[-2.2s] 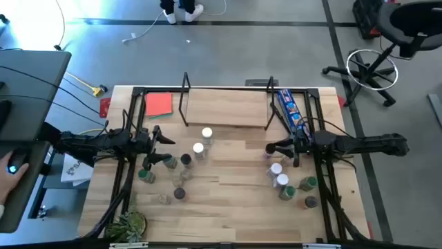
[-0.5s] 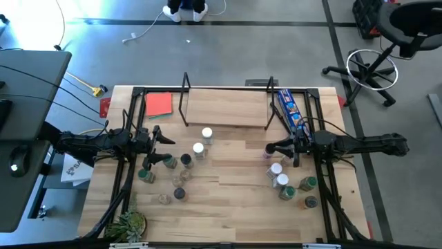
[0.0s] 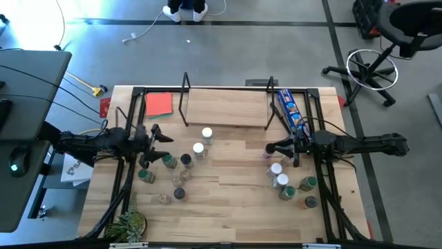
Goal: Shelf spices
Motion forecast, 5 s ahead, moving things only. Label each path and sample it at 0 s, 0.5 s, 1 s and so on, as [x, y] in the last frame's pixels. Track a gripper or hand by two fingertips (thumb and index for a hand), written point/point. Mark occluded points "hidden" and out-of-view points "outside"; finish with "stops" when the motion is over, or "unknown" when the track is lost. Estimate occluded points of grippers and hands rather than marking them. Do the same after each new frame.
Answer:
white-lidded spice jar: [199, 151] [199, 151] [199, 151] [199, 151] [199, 151] [199, 151] [199, 151] [208, 120] [206, 99] [200, 85] [198, 86]
robot's left gripper: [173, 141]/[169, 153] [176, 135]/[171, 149] [208, 141]/[204, 155] [200, 148]/[200, 162] [200, 140]/[201, 153] [198, 143]/[198, 155] [197, 148]/[197, 156] [207, 118]/[208, 127] [202, 80]/[203, 87] [199, 82]/[199, 90] [198, 81]/[198, 88]

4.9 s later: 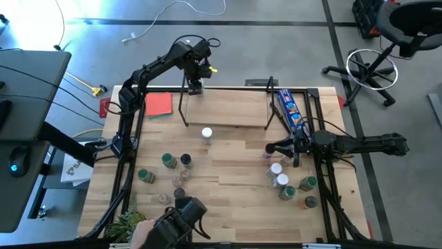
hand on the left: [160, 228]/[166, 215] [162, 225]/[167, 211] [162, 225]/[168, 209] [162, 225]/[168, 208] [162, 225]/[168, 206] [162, 233]/[162, 215] [162, 243]/[154, 227] outside outside outside outside
robot's left gripper: [198, 82]/[198, 89] [197, 81]/[197, 88] [197, 80]/[197, 88] [197, 80]/[197, 89] [196, 79]/[197, 88] [193, 76]/[195, 86] [188, 73]/[191, 84] [208, 111]/[208, 125] [203, 127]/[210, 138] [201, 126]/[212, 133] [202, 128]/[215, 132]

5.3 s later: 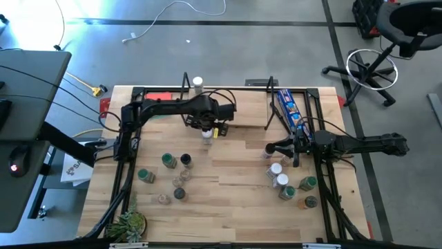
robot's left gripper: [201, 128]/[214, 132] [202, 129]/[213, 132] [201, 130]/[211, 134] [203, 131]/[211, 134] [206, 133]/[212, 139] [204, 115]/[207, 124] [202, 97]/[200, 105] [199, 93]/[197, 101] [199, 92]/[196, 101] stops

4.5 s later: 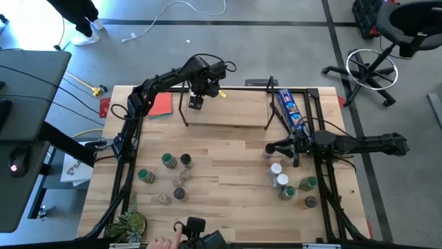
hand on the left: [183, 246]/[180, 225] [184, 246]/[180, 228] [184, 246]/[180, 228] [185, 247]/[180, 231] [186, 248]/[180, 234] [186, 248]/[181, 237] [172, 247]/[165, 235] [174, 246]/[168, 232] [177, 246]/[171, 232] [180, 246]/[173, 232] [183, 247]/[176, 238]
robot's left gripper: [199, 92]/[197, 101] [200, 89]/[197, 99] [199, 88]/[197, 98] [201, 88]/[199, 98] [202, 87]/[200, 98] [206, 83]/[205, 96] [193, 83]/[194, 89] [195, 87]/[195, 91] [196, 87]/[197, 90] stops

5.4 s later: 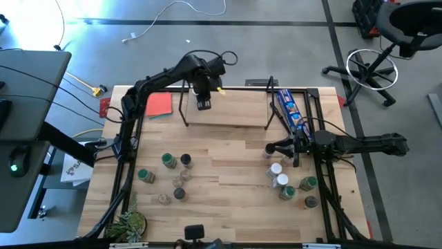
robot's left gripper: [205, 96]/[205, 99] [204, 104]/[203, 106] [205, 105]/[205, 105] [205, 100]/[205, 100] [197, 103]/[197, 103] [194, 100]/[194, 100] [192, 98]/[192, 98] [194, 101]/[194, 101] [200, 93]/[200, 93] [187, 82]/[194, 86] [190, 86]/[200, 92]

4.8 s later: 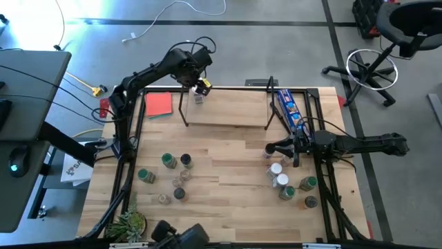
robot's left gripper: [190, 85]/[199, 91] [192, 85]/[202, 91] [192, 85]/[201, 90] [191, 87]/[200, 92] [193, 87]/[201, 92] [195, 89]/[203, 95] [194, 87]/[201, 93] [195, 87]/[202, 94] [201, 84]/[207, 92] [202, 109]/[203, 113] [205, 103]/[205, 103]

